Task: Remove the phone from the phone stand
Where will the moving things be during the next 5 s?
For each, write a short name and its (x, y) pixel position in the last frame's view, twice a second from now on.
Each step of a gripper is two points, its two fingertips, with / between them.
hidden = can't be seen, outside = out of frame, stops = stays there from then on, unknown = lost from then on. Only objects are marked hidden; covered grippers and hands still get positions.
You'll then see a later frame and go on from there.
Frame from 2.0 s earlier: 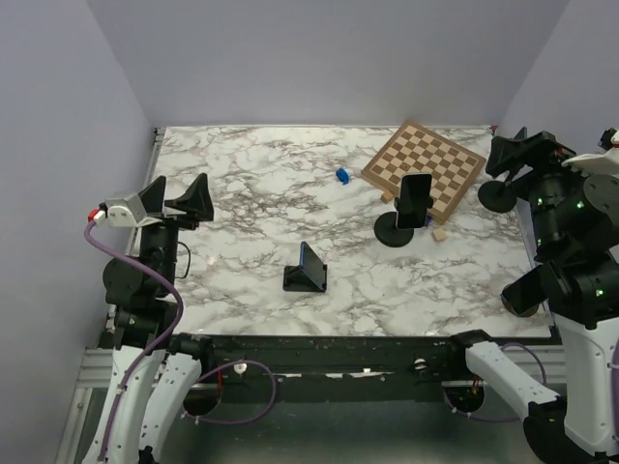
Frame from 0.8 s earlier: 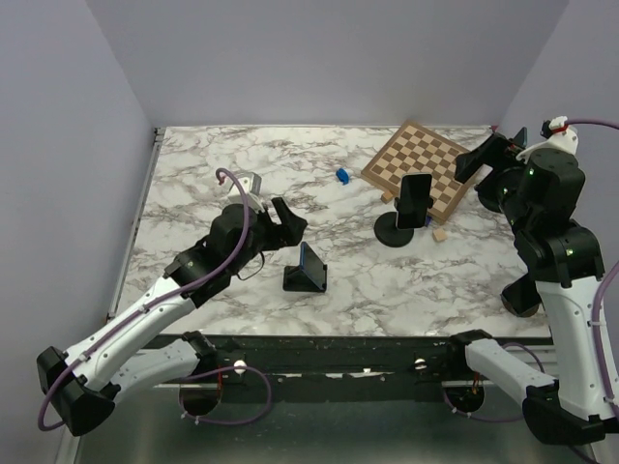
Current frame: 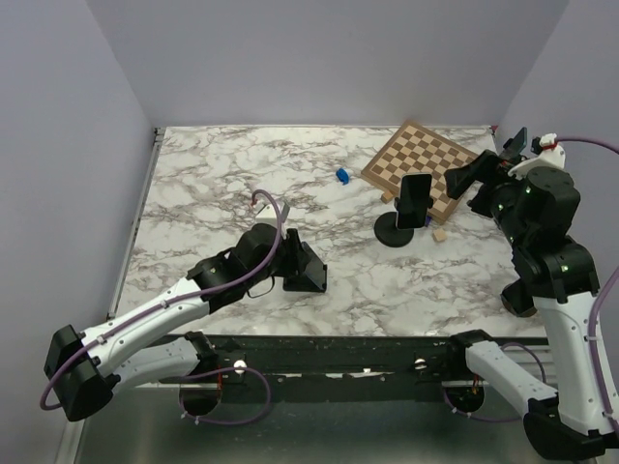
blue-edged phone: (311, 265) (311, 265) (311, 265) (312, 263) (309, 237) (255, 212) (202, 187) (201, 170) (194, 173) (195, 178) (199, 182)
robot's left gripper: (296, 256)/(310, 257) (304, 258)/(311, 259) (306, 261)/(313, 262) (308, 258)/(308, 258) (298, 237)/(298, 237) (236, 192)/(236, 192) (190, 187)/(190, 187) (187, 170)/(187, 170) (180, 173)/(180, 173) (179, 181)/(181, 174) (178, 191)/(185, 173)
robot's right gripper: (450, 171)/(483, 184) (443, 183)/(475, 195) (433, 191)/(463, 202) (432, 200)/(464, 210) (434, 200)/(465, 211) (432, 201)/(464, 211) (430, 203)/(462, 213) (416, 205)/(444, 215) stops

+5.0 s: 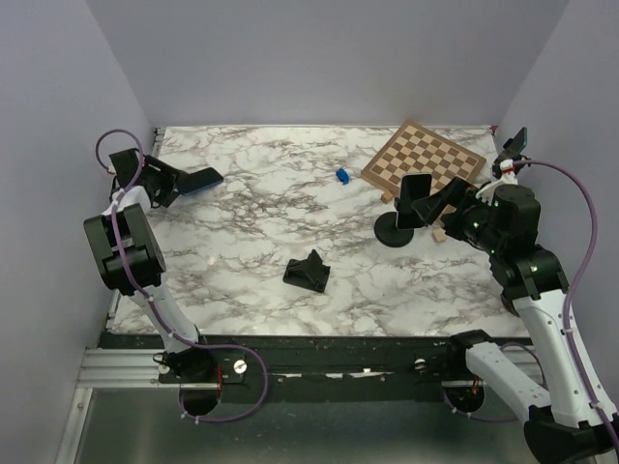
black phone with silver edge: (414, 201) (414, 201) (414, 201) (414, 201) (414, 201) (414, 201) (413, 201) (395, 207) (385, 212) stops
black round-base clamp stand: (399, 220) (399, 220) (399, 220) (399, 220) (399, 220) (399, 220) (398, 221) (381, 226) (371, 230) stops
robot's left gripper: (178, 191)/(185, 173) (170, 179)/(179, 159) (281, 145)/(303, 146) (310, 179)/(331, 199) (320, 184)/(340, 206) (329, 190)/(348, 208) (336, 197)/(353, 214) (358, 213)/(370, 224) (368, 214)/(379, 223) (372, 213)/(377, 217) (373, 215)/(377, 218)
robot's right gripper: (416, 203)/(441, 215) (418, 205)/(445, 217) (424, 209)/(456, 218) (414, 185)/(448, 188) (396, 184)/(429, 185) (398, 184)/(434, 185) (399, 185)/(427, 186) (381, 192)/(408, 192) (372, 196)/(398, 195) (370, 197)/(396, 196) (375, 196)/(402, 195)

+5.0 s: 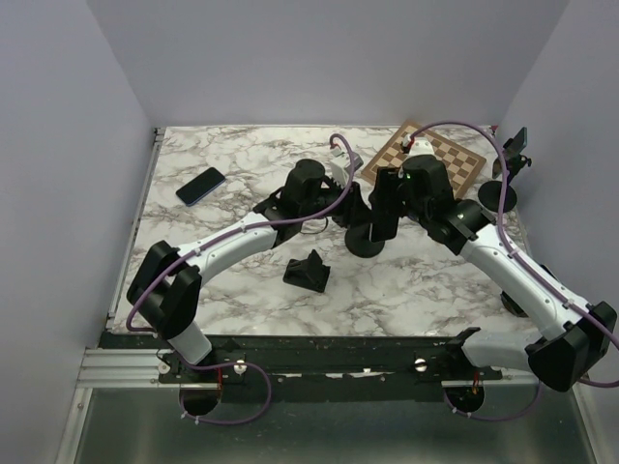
black phone with silver edge: (385, 214) (386, 216) (384, 217) (384, 222) (368, 234) (370, 223) (374, 207) (368, 202) (340, 212) (322, 208) (280, 187)
black round-base clamp stand: (369, 232) (369, 233) (367, 235) (366, 239) (363, 240) (357, 242) (350, 249) (348, 250) (344, 249) stops
robot's left gripper: (373, 215)/(377, 218) (372, 217)/(375, 221) (368, 218)/(372, 221) (368, 223)/(371, 226) (367, 221)/(370, 224) (359, 216)/(363, 219) (349, 191)/(359, 204) (353, 200)/(365, 217) (344, 200)/(349, 205) (333, 199)/(334, 201) (283, 178)/(284, 178)
robot's right gripper: (374, 196)/(402, 195) (373, 201)/(400, 195) (369, 205)/(392, 196) (366, 213)/(387, 201) (357, 216)/(375, 203) (362, 203)/(382, 191) (367, 185)/(389, 177) (362, 176)/(386, 174) (329, 190)/(353, 188) (317, 188)/(347, 185) (358, 167)/(388, 170)

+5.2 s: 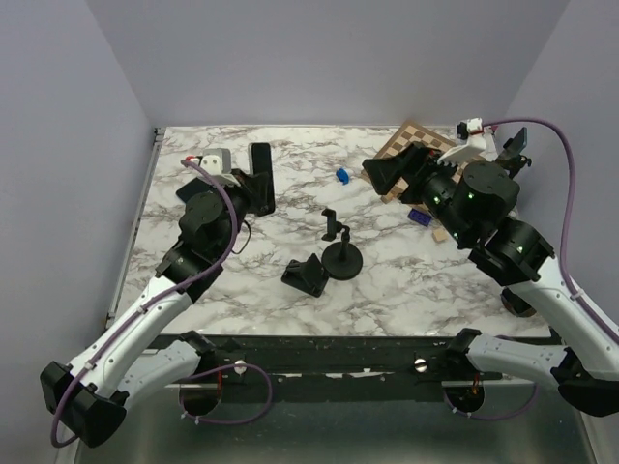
black phone with silver edge: (261, 178) (227, 210) (232, 213) (242, 209) (246, 210) (246, 210) (246, 210) hidden hidden (246, 210) (246, 210)
robot's left gripper: (263, 172)/(264, 172) (224, 206)/(225, 205) (233, 210)/(233, 209) (232, 205)/(236, 194) (221, 205)/(230, 182) (242, 174)/(260, 160) (295, 163)/(319, 176) (310, 174)/(334, 192) (313, 179)/(335, 194) (313, 180)/(333, 190) (314, 179)/(333, 190)
robot's right gripper: (366, 161)/(397, 165) (365, 166)/(396, 170) (374, 167)/(404, 171) (377, 168)/(410, 172) (378, 169)/(412, 173) (365, 180)/(401, 184) (412, 167)/(447, 180) (498, 156)/(527, 179) (504, 148)/(530, 170) (504, 145)/(523, 157) (513, 150)/(517, 152)

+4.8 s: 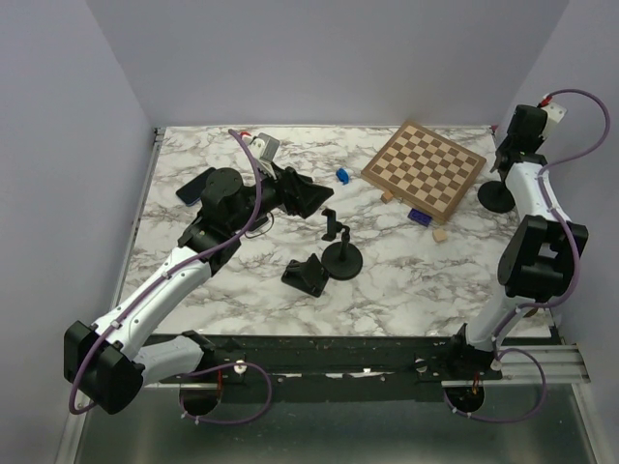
dark teal phone: hidden hidden hidden (416, 214) (415, 229) (411, 233) (409, 217) (408, 206) (404, 219) stops
tall black round-base stand: (502, 184) (503, 183) (454, 216) (409, 253) (408, 266) (402, 267) (401, 251) (405, 238) (405, 246) stops
robot's left gripper: (314, 179)/(333, 190) (314, 179)/(333, 190) (315, 181)/(334, 191) (338, 193)/(352, 207) (375, 231)/(384, 255) (375, 233)/(386, 253) (381, 227)/(391, 246) (361, 203)/(373, 229) (330, 194)/(344, 220) stops
robot's right gripper: (513, 151)/(516, 153) (515, 145)/(518, 147) (493, 141)/(497, 142) (426, 210)/(429, 210) (424, 226)/(428, 227) (420, 232)/(423, 232) (421, 207)/(424, 207) (418, 203)/(424, 203) (408, 215)/(435, 218) (415, 207)/(442, 212) (395, 216)/(410, 215)

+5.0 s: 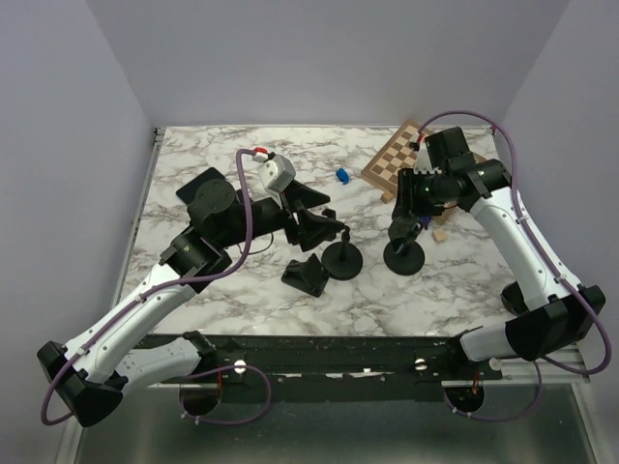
dark teal phone: (403, 219) (395, 224) (390, 230) (386, 223) (396, 219) (397, 218) hidden hidden hidden hidden hidden
tall black round-base stand: (405, 246) (403, 244) (394, 235) stops
robot's right gripper: (394, 216)/(410, 215) (394, 211)/(394, 211) (381, 228)/(381, 228) (375, 238)/(393, 210) (386, 207)/(421, 193) (405, 197)/(440, 208) (380, 213)/(418, 219) (382, 210)/(419, 218) (383, 201)/(419, 210) (391, 197)/(423, 206) (392, 197)/(421, 204)

